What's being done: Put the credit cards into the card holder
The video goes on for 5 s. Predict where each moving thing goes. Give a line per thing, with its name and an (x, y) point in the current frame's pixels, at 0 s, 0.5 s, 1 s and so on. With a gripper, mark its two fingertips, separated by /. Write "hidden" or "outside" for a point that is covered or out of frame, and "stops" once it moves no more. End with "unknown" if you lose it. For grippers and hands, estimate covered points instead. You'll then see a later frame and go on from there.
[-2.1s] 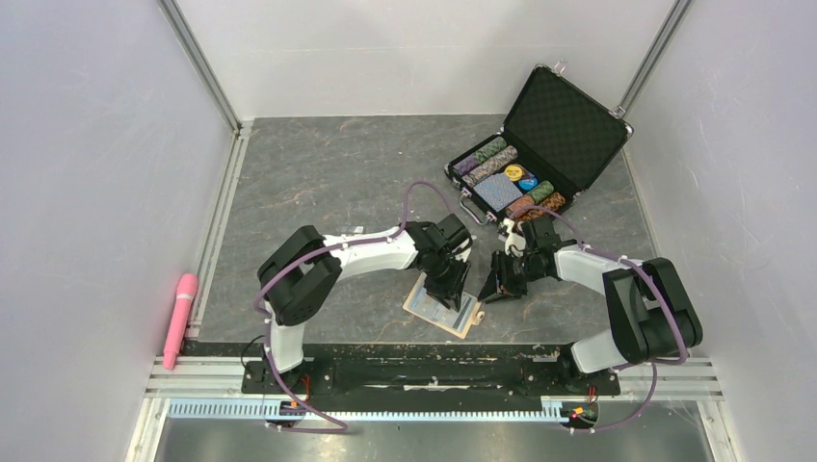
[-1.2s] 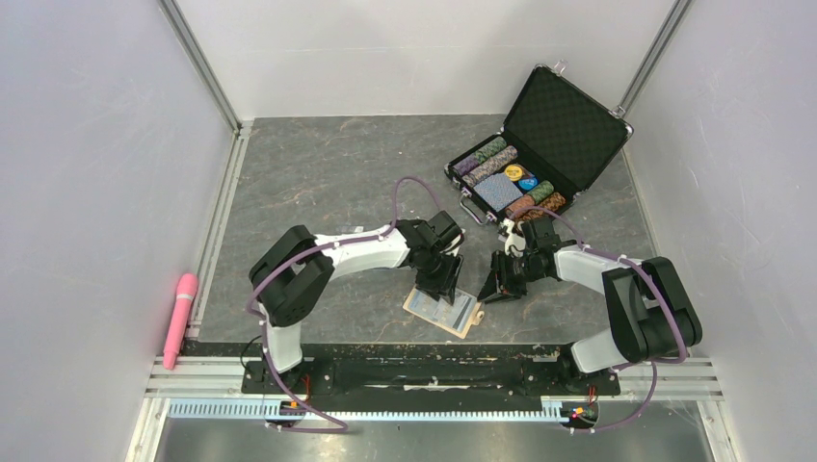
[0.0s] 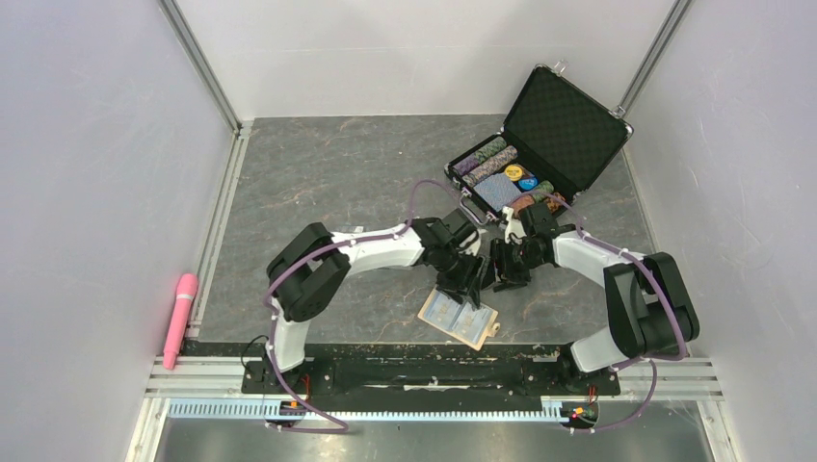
robot's left gripper: (462, 301)/(478, 304) (422, 287)/(438, 286) (428, 295)/(439, 295) (434, 303)/(446, 304) (449, 305)/(449, 305) (445, 292)/(445, 292) (467, 297)/(474, 298) (479, 300)/(489, 301) (468, 271)/(478, 272) (391, 236)/(402, 231) (372, 250)/(383, 248)
robot's right gripper: (482, 287)/(493, 289) (480, 294)/(490, 295) (468, 300)/(468, 300) (460, 309)/(460, 309) (460, 308)/(460, 308) (459, 271)/(459, 271) (482, 254)/(482, 254) (485, 255)/(485, 255) (473, 254)/(475, 254) (425, 240)/(432, 240) (403, 228)/(410, 229)

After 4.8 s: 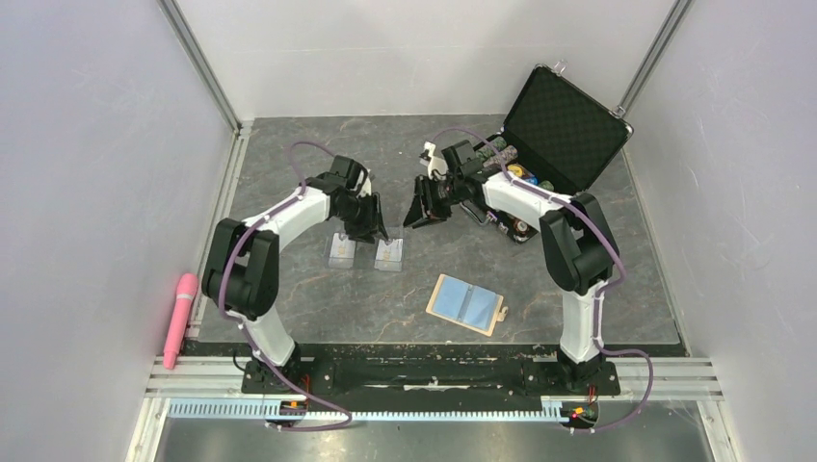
silver credit card: (389, 254) (393, 253) (394, 254) (395, 255) (396, 255) (397, 256) (398, 257) (402, 258) (426, 266) (449, 276) (463, 292)
robot's left gripper: (375, 241)/(387, 239) (384, 254)/(387, 254) (387, 255)/(389, 255) (387, 256)/(389, 257) (388, 258)/(388, 258) (391, 257)/(391, 257) (402, 249)/(403, 249) (401, 252)/(401, 252) (394, 232)/(394, 232) (448, 283)/(448, 283) (460, 295)/(460, 295)
robot's right gripper: (406, 225)/(412, 225) (400, 242)/(407, 243) (403, 243)/(408, 244) (403, 243)/(408, 244) (403, 243)/(408, 244) (405, 243)/(409, 244) (405, 243)/(409, 244) (406, 243)/(410, 243) (424, 237)/(431, 236) (481, 278)/(498, 282) (492, 307)/(505, 311)

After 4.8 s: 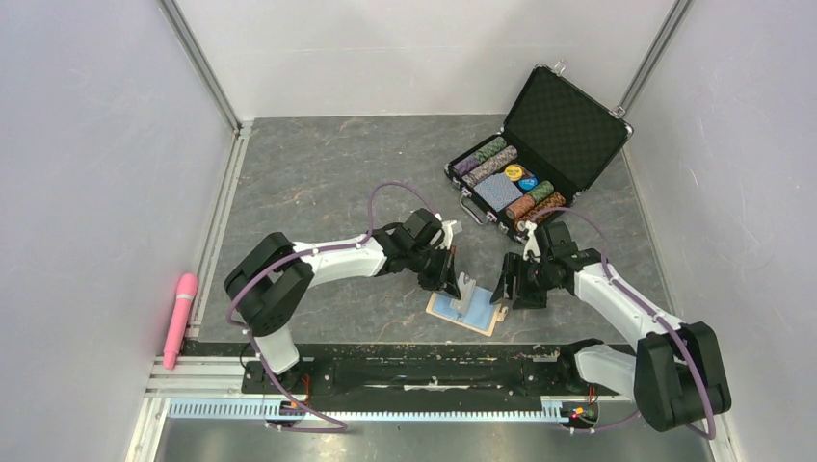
tan card holder with blue sleeves: (465, 305) (461, 306) (457, 296) (451, 298) (449, 299) (449, 299) (449, 300) (449, 300) (451, 303) stops
silver credit card: (463, 294) (461, 288) (446, 286) (447, 283) (446, 285) (448, 286) (447, 290) (446, 293) (449, 296) (448, 298) (450, 302)
robot's left gripper: (459, 296)/(459, 296) (457, 292)/(457, 292) (443, 290)/(443, 290) (447, 283)/(447, 283) (442, 289)/(442, 289) (447, 290)/(447, 290) (446, 294)/(446, 294) (445, 298)/(445, 298) (448, 300)/(448, 300) (444, 303)/(444, 303) (450, 306)/(450, 306)
robot's right gripper: (492, 301)/(510, 306) (494, 313)/(498, 315) (492, 280)/(494, 280) (495, 302)/(495, 302) (492, 298)/(496, 298) (492, 296)/(494, 296) (492, 297)/(494, 297) (492, 298)/(493, 298) (489, 300)/(490, 300) stops

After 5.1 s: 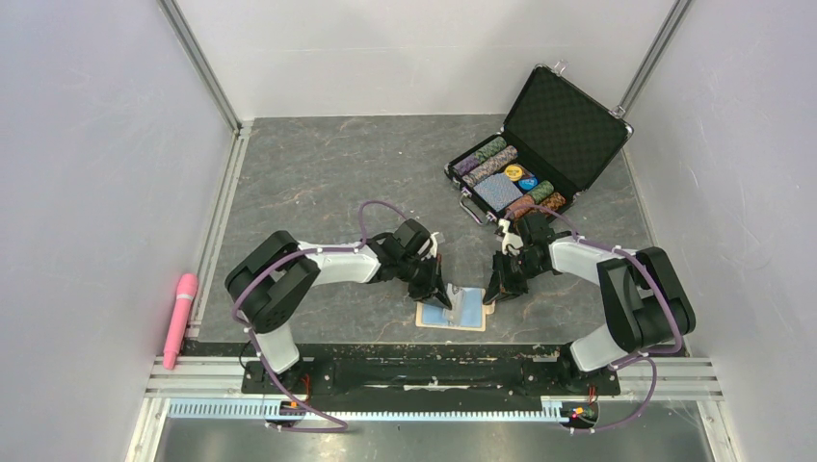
clear card stand with cards: hidden hidden hidden hidden hidden hidden hidden hidden (377, 259) (375, 259) (345, 258)
robot's left gripper: (451, 307)/(451, 307) (453, 308)/(454, 308) (441, 314)/(456, 313) (450, 314)/(450, 314) (441, 317)/(455, 316) (431, 310)/(447, 312) (434, 316)/(447, 318) (451, 316)/(463, 318) (444, 303)/(464, 307) (447, 269)/(453, 269) (396, 263)/(399, 263)

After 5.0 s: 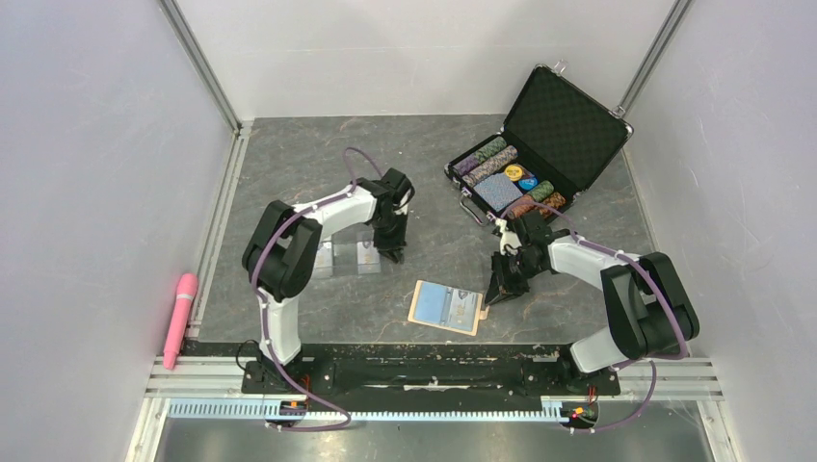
tan card holder with blue sleeves: (446, 308) (446, 308) (449, 308) (452, 308) (461, 310) (471, 314) (481, 318) stops
robot's left gripper: (399, 261)/(402, 261) (398, 270)/(402, 270) (415, 290)/(421, 289) (422, 287)/(428, 286) (453, 300)/(458, 300) (465, 303)/(475, 303) (476, 308)/(481, 307) (479, 311)/(480, 311) (475, 309)/(480, 309) (487, 312)/(495, 313) (498, 318)/(508, 320)
robot's right gripper: (486, 302)/(487, 302) (483, 302)/(485, 302) (471, 305)/(474, 305) (469, 307)/(470, 307) (473, 297)/(474, 297) (487, 279)/(488, 279) (482, 277)/(483, 277) (484, 279)/(484, 279) (490, 295)/(490, 295) (490, 305)/(490, 305) (489, 305)/(489, 305)

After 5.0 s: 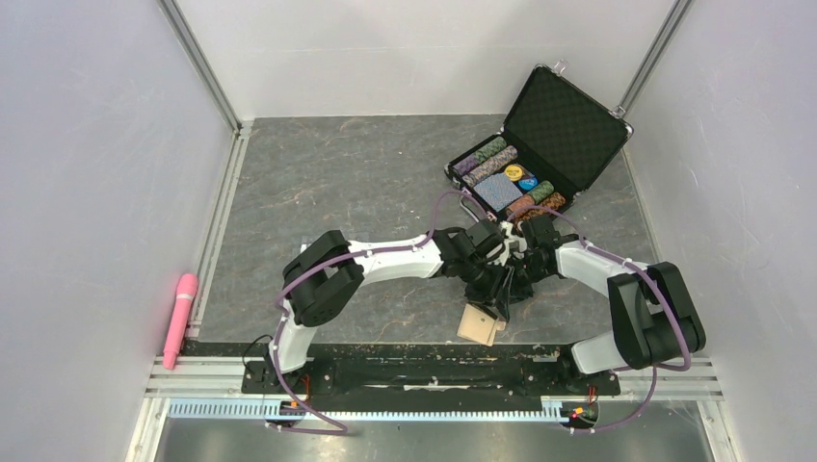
robot's left gripper: (498, 318)/(508, 320) (504, 321)/(509, 322) (502, 317)/(509, 319) (501, 303)/(511, 306) (502, 307)/(510, 310) (503, 318)/(507, 319) (505, 319)/(505, 319) (500, 319)/(500, 319) (482, 321)/(482, 321) (479, 311)/(479, 311) (477, 309)/(477, 309)
robot's right gripper: (489, 305)/(489, 305) (490, 305)/(490, 305) (491, 302)/(491, 302) (493, 287)/(493, 287) (503, 281)/(503, 281) (503, 283)/(503, 283) (496, 292)/(496, 292) (494, 289)/(494, 289) (483, 295)/(483, 295) (486, 309)/(486, 309) (486, 304)/(486, 304)

